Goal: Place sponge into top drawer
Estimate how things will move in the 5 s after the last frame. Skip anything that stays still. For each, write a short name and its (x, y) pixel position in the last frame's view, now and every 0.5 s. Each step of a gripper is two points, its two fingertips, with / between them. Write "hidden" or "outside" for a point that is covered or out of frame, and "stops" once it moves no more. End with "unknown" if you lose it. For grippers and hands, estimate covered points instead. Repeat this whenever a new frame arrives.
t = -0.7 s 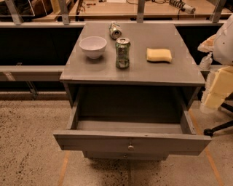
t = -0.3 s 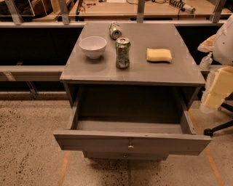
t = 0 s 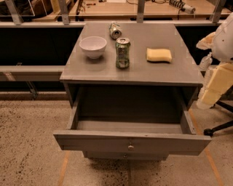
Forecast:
white robot gripper with yellow fingers: (202, 106)/(197, 46) (188, 91)/(189, 44) (177, 78)/(185, 41) (170, 68)/(182, 39) (165, 66)/(178, 39) (160, 64)/(175, 39) (155, 61)/(171, 40) (153, 61)/(170, 40) (152, 61)/(170, 41) (153, 62)/(172, 44) (154, 61)/(168, 48)

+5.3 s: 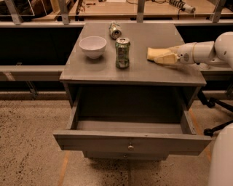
yellow sponge: (159, 55) (161, 56) (160, 59) (157, 63) (156, 68) (158, 82) (156, 94) (153, 105) (150, 116) (149, 122) (148, 124)
white robot gripper with yellow fingers: (155, 60)/(165, 50) (158, 62)/(166, 51) (158, 65)/(164, 53) (155, 69)/(162, 56) (154, 75)/(161, 61) (156, 89)/(162, 76) (154, 101)/(161, 88) (151, 111)/(158, 99) (149, 121)/(155, 110) (145, 122)/(157, 106) (146, 115)/(157, 102)

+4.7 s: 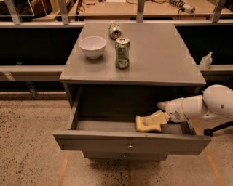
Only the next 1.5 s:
white robot gripper with yellow fingers: (143, 122)/(158, 105) (148, 111)/(156, 100) (155, 95)/(158, 89) (161, 82)/(160, 79)

